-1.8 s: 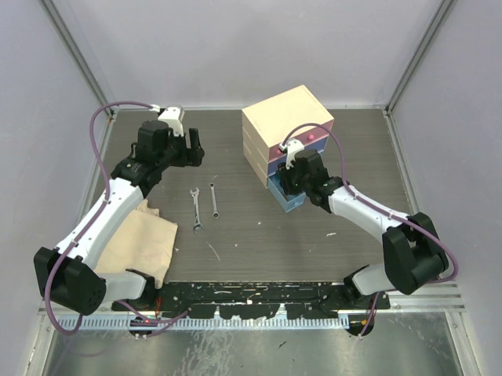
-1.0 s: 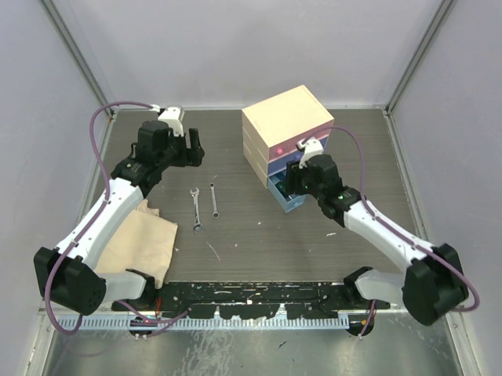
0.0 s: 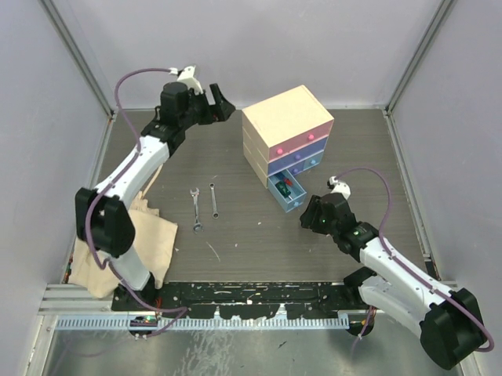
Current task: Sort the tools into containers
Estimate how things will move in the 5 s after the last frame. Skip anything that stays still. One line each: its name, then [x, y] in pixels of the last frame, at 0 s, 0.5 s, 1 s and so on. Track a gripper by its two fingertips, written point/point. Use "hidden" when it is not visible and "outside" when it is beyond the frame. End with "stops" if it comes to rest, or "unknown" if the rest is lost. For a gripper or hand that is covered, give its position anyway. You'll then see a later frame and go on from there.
small light blue drawer: [286, 192] [286, 192] [286, 192] [285, 191] [279, 184] [274, 179] [271, 175] [270, 173] stops
green-handled screwdriver: [283, 189] [283, 189] [283, 189] [282, 188] [276, 182] [273, 178] hidden hidden hidden hidden hidden
robot's left gripper: [213, 110]/[234, 107] [241, 103]/[257, 100] [254, 107]/[262, 106] [256, 109]/[263, 109] [257, 108]/[264, 110] [257, 108]/[265, 110] [257, 110]/[265, 111] [257, 111]/[266, 113] [240, 91]/[256, 90] [188, 114]/[210, 110] [175, 172]/[197, 166]
robot's right gripper: [302, 217]/[315, 221] [300, 221]/[314, 225] [302, 221]/[316, 225] [298, 208]/[310, 212] [290, 194]/[302, 198] [285, 192]/[297, 198] [274, 182]/[285, 189] [277, 183]/[289, 189] [315, 170]/[331, 180] [347, 116]/[366, 129] [325, 95]/[342, 102]

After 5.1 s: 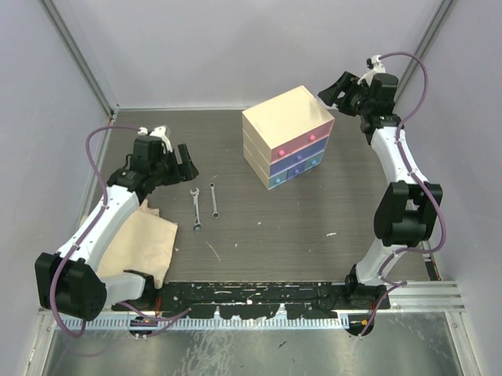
small wooden drawer cabinet: [287, 136] [284, 137] [274, 139] [269, 142] [264, 144] [260, 146] stops
small light blue drawer: [269, 172] [267, 173] [261, 175] [255, 177] [250, 179] [246, 181] stops
small purple drawer: [288, 162] [285, 163] [278, 164] [273, 167] [268, 169] [264, 171] [264, 171] [264, 171] [264, 171] [265, 172] [268, 176]
robot's left gripper: [174, 176]/[196, 171] [178, 182]/[199, 178] [179, 183]/[199, 178] [176, 161]/[198, 158] [187, 124]/[209, 121] [210, 121]/[226, 118] [212, 126]/[228, 123] stops
robot's right gripper: [319, 95]/[335, 101] [307, 102]/[317, 106] [292, 105]/[302, 107] [292, 113]/[307, 116] [323, 143]/[340, 149] [295, 187]/[306, 190] [276, 196]/[286, 199] [269, 183]/[277, 184] [269, 181]/[275, 181] [271, 178]/[274, 178] [276, 185]/[279, 185]

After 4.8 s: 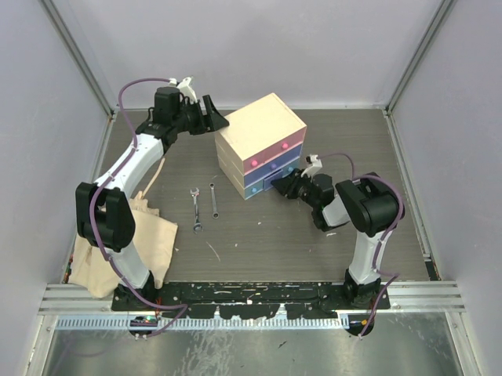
small purple drawer: [266, 173] [274, 182] [282, 191] stops
robot's left gripper: [213, 126]/[228, 123] [212, 126]/[227, 123] [212, 126]/[228, 123] [213, 126]/[228, 123] [201, 127]/[220, 124] [174, 155]/[195, 151] [183, 192]/[202, 188] [201, 207]/[219, 205] [210, 212]/[223, 212] [212, 213]/[218, 213] [213, 224]/[218, 223]
robot's right gripper: [273, 181]/[276, 181] [282, 195]/[286, 195] [293, 203]/[297, 204] [294, 211]/[302, 213] [301, 205]/[314, 210] [306, 209]/[323, 221] [308, 207]/[326, 220] [305, 213]/[321, 225] [303, 214]/[319, 225] [302, 213]/[317, 223] [297, 208]/[311, 215]

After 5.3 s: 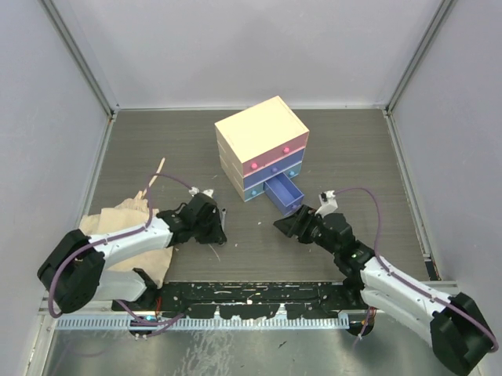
small silver ring wrench: [222, 226] [246, 242] [260, 244] [266, 244] [266, 241] [271, 224] [295, 194] [294, 194] [291, 195] [270, 203] [258, 199]
robot's left gripper: [220, 239]/[225, 239] [242, 255]/[247, 255] [257, 255]/[261, 255] [260, 256]/[266, 258] [241, 239]/[255, 241] [217, 215]/[233, 213] [206, 185]/[224, 183] [203, 181]/[223, 181] [208, 183]/[227, 181] [236, 182]/[254, 180] [249, 184]/[258, 182]
robot's right gripper: [275, 222]/[288, 226] [262, 237]/[274, 244] [256, 240]/[264, 245] [261, 244]/[262, 245] [262, 244]/[263, 244] [266, 225]/[267, 225] [294, 196]/[295, 195] [292, 194]/[293, 194] [289, 194]/[290, 194] [261, 208]/[262, 208] [249, 201]/[249, 201]

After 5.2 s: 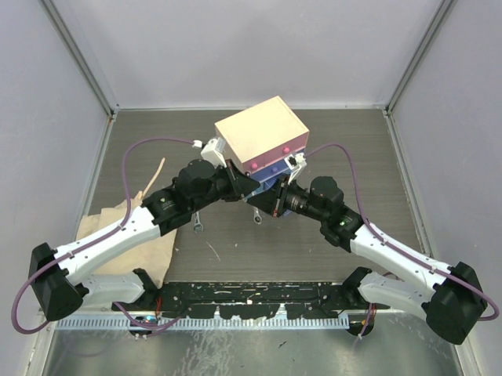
small silver ring wrench: [253, 197] [251, 197] [256, 195] [270, 191] [286, 187] [290, 189] [284, 192] [282, 190] [279, 187] [277, 186] [274, 187]
robot's left gripper: [255, 182]/[256, 182] [253, 181]/[254, 181] [252, 181]/[253, 181] [221, 170]/[237, 166] [200, 156]/[218, 152] [205, 145]/[227, 141] [208, 140]/[231, 136] [215, 138]/[237, 135] [218, 138]/[238, 135] stops
robot's right gripper: [249, 199]/[249, 198] [250, 210]/[255, 208] [252, 211]/[253, 211] [273, 204]/[274, 204] [293, 207]/[294, 206] [294, 205]/[295, 206] [291, 207]/[292, 207] [290, 205]/[291, 206] [289, 198]/[290, 199] [288, 191]/[289, 191] [285, 189]/[287, 190]

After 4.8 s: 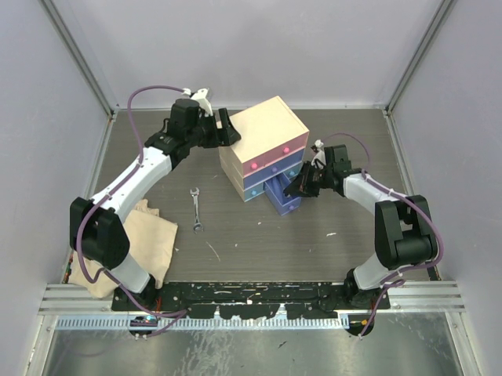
small purple drawer: [282, 194] [282, 194] [282, 194] [282, 194] [281, 194] [277, 190] [271, 181] [267, 175] stops
robot's right gripper: [286, 191]/[287, 192] [288, 184]/[292, 186] [297, 184]/[303, 186] [297, 219]/[304, 221] [297, 216]/[305, 221] [289, 201]/[297, 205] [281, 190]/[288, 194] [275, 181]/[281, 187] [279, 181]/[287, 186] [303, 186]/[312, 191] [292, 172]/[299, 176]

